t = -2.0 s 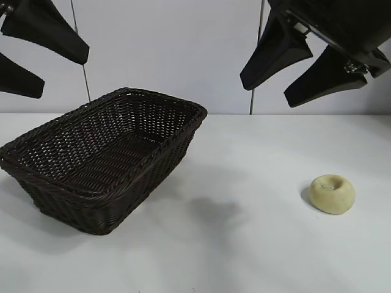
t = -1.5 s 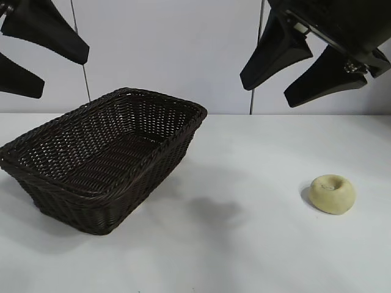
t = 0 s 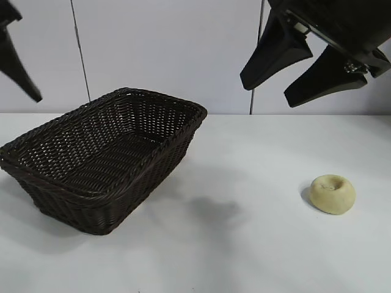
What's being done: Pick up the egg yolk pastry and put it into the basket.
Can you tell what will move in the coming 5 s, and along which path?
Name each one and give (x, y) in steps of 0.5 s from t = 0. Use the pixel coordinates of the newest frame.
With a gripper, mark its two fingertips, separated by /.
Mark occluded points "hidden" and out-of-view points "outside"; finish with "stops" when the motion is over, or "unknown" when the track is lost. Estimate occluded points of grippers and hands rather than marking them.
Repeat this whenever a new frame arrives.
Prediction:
dark brown wicker basket: (105, 159) (105, 159) (105, 159) (108, 159) (125, 159) (108, 146) (148, 143) (161, 147) (162, 176) stops
left gripper: (39, 101)/(0, 142) (44, 111)/(0, 151) (70, 155)/(14, 201) (78, 190)/(34, 228) (60, 194)/(52, 207) (27, 166)/(18, 177) (65, 152)/(54, 161) (81, 154)/(70, 162) (88, 178)/(75, 185) (99, 169)/(55, 182) (97, 120)/(46, 134)

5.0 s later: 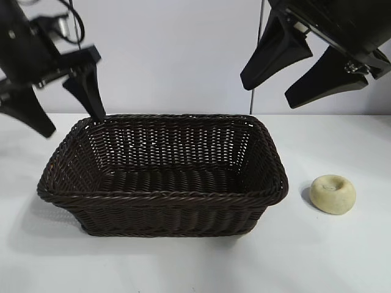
left gripper: (101, 120)/(50, 136) (53, 113)/(8, 117) outside outside outside outside outside outside outside outside outside
right gripper: (245, 87)/(290, 105) (245, 87)/(290, 105) (245, 87)/(290, 105) (245, 87)/(290, 105) (245, 87)/(290, 105) (245, 87)/(290, 106) (245, 89)/(290, 107) (286, 94)/(327, 110) (340, 100)/(375, 112) (344, 134)/(389, 142) (333, 163)/(376, 174)

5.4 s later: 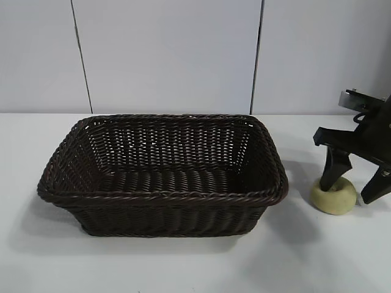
pale yellow egg yolk pastry: (334, 195) (324, 173) (301, 134) (278, 96) (189, 102) (171, 158) (178, 178) (183, 181) stops
right gripper: (324, 189)/(365, 202) (325, 170)/(341, 171) (302, 131)/(318, 130) (280, 91)/(295, 88) (191, 99)/(205, 97) (172, 156)/(184, 153) (159, 168)/(191, 171) (173, 133)/(213, 137) (243, 123)/(285, 122) (329, 114)/(368, 112) (357, 99)/(390, 98)

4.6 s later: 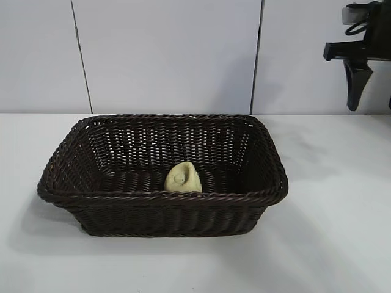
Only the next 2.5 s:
right gripper: (353, 110)/(390, 110) (358, 94)/(390, 94) outside outside outside outside

